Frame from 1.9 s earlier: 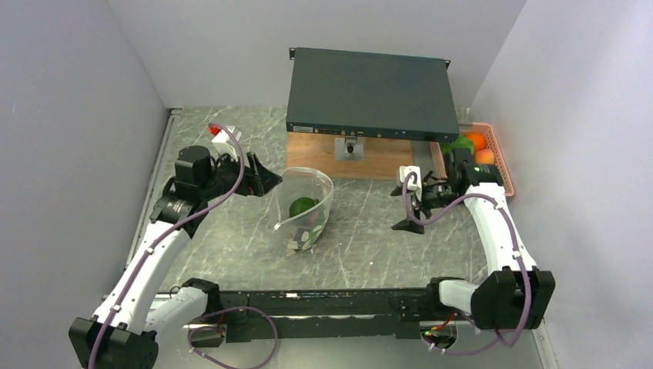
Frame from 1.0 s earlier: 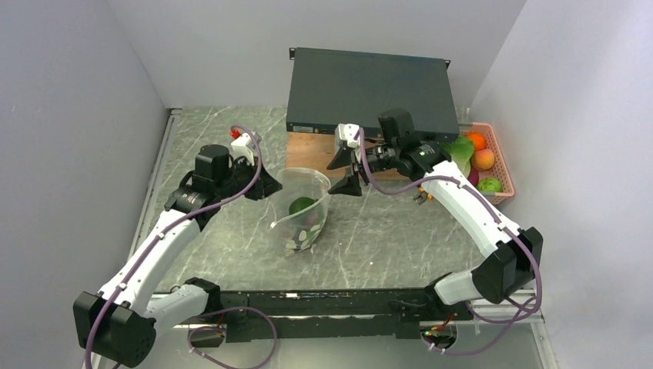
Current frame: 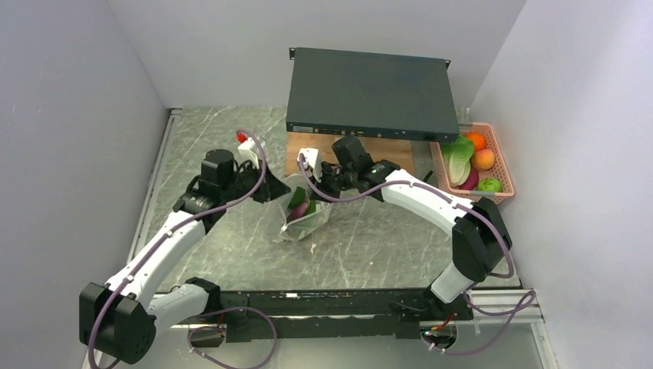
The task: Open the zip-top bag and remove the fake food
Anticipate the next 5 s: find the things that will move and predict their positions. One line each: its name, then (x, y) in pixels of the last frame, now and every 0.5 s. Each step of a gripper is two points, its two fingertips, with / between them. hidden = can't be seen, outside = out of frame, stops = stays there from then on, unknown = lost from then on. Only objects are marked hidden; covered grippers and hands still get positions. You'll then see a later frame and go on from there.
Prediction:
clear zip-top bag with white dots: (304, 209) (304, 214) (304, 218) (304, 221) (305, 221) (311, 221) (318, 222) (322, 222) (325, 222) stops
purple toy eggplant: (299, 211) (295, 216) (291, 221) (289, 224) (289, 224) (293, 226) (301, 229) (306, 230) (311, 230) stops
green toy cucumber: (309, 209) (306, 216) (303, 223) (301, 227) (301, 227) hidden hidden hidden hidden hidden hidden
dark green toy avocado: (297, 197) (297, 198) (296, 200) (296, 201) (295, 200) (299, 202) (306, 206) (311, 208) hidden hidden hidden
robot's left gripper: (290, 188)/(290, 188) (297, 197)/(298, 197) (291, 203)/(298, 205) (259, 185)/(274, 186) (263, 201)/(267, 200) (286, 218)/(287, 217) (297, 226)/(299, 226) (299, 225)/(300, 225) (303, 228)/(304, 227) (305, 226)/(307, 225) (285, 212)/(295, 209)
robot's right gripper: (310, 198)/(310, 195) (319, 225)/(319, 219) (318, 230)/(314, 220) (320, 231)/(316, 221) (318, 228)/(313, 218) (312, 233)/(307, 224) (308, 239)/(302, 229) (312, 236)/(307, 227) (317, 235)/(308, 220) (319, 236)/(312, 226) (321, 236)/(313, 225)

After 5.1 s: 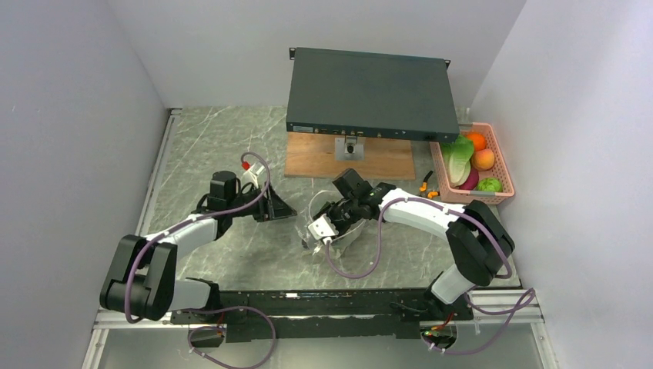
purple toy eggplant: (315, 232) (317, 233) (322, 229) (329, 227) (334, 228) (334, 220) (335, 206) (359, 194) (388, 190) (414, 193) (441, 177)
green toy cucumber: hidden hidden (324, 233) (317, 225) (315, 226) (311, 228) stops
robot's left gripper: (287, 214)/(296, 212) (301, 230)/(302, 230) (281, 222)/(281, 222) (279, 225)/(279, 225) (278, 223)/(278, 223) stops
robot's right gripper: (321, 236)/(314, 226) (322, 237)/(315, 226) (327, 231)/(320, 220) (328, 230)/(323, 218) (335, 235)/(329, 223) (332, 227)/(328, 213) (328, 212)/(326, 198) (353, 193)/(355, 180) (390, 190)/(396, 182) (411, 192)/(418, 189) (435, 175)/(444, 176)

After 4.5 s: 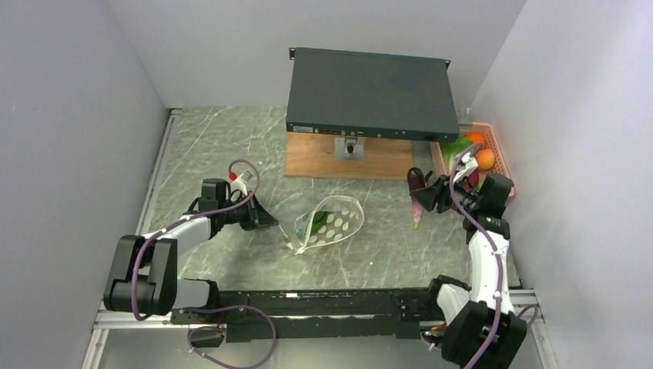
purple toy eggplant: (416, 194) (443, 176) (465, 162) (478, 154) (479, 159) (482, 168) (482, 169) hidden (482, 169) stops
dark green toy avocado: (320, 217) (316, 211) (313, 207) (313, 207) (312, 206) stops
robot's right gripper: (412, 192)/(420, 189) (437, 173)/(446, 174) (463, 154)/(473, 156) (474, 147)/(486, 149) (471, 149)/(485, 151) (467, 149)/(490, 152) (444, 172)/(465, 165) (399, 202)/(408, 181) (354, 224)/(351, 207) (327, 226)/(325, 220) (318, 229)/(316, 223)

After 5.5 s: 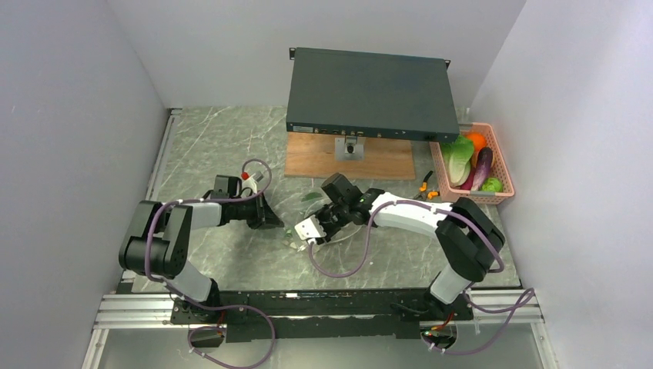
green toy cucumber: (307, 227) hidden hidden hidden hidden (322, 233) (323, 232) (327, 226) (331, 224) (332, 223) (328, 217)
robot's right gripper: (312, 235)/(307, 227) (312, 239)/(304, 227) (313, 239)/(303, 224) (312, 236)/(306, 227) (316, 237)/(311, 232) (327, 236)/(322, 230) (326, 235)/(322, 228) (329, 230)/(326, 223) (335, 227)/(332, 220) (336, 227)/(332, 219) (330, 222)/(328, 214)

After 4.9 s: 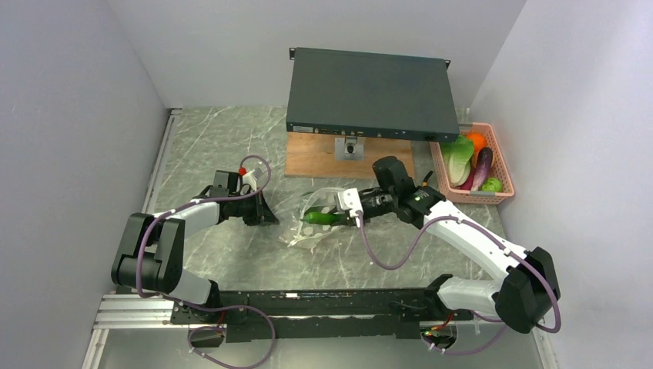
green toy cucumber: (328, 218) (335, 204) (354, 195) (380, 195) (405, 196) (425, 192) (440, 181) (455, 167) (466, 158) (468, 158) (470, 164)
robot's right gripper: (330, 223)/(328, 215) (331, 210)/(330, 202) (353, 198)/(354, 190) (382, 197)/(385, 192) (406, 198)/(410, 195) (421, 190)/(425, 190) (437, 176)/(442, 177) (455, 158)/(461, 160) (464, 152)/(470, 153) (464, 150)/(471, 151) (466, 150)/(476, 153)

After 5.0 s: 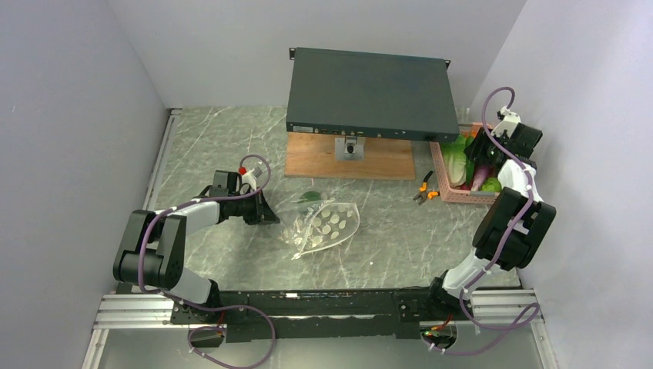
robot's left gripper: (279, 220)/(279, 220) (279, 220)/(279, 220) (279, 220)/(279, 220) (279, 218)/(279, 218) (278, 211)/(279, 211) (264, 207)/(275, 205) (244, 189)/(265, 184) (254, 189)/(271, 182) (258, 188)/(275, 182) (263, 190)/(280, 184) (267, 188)/(283, 183)
robot's right gripper: (466, 150)/(477, 153) (463, 147)/(475, 149) (451, 157)/(464, 156) (410, 193)/(416, 182) (365, 219)/(365, 212) (342, 233)/(341, 230) stops

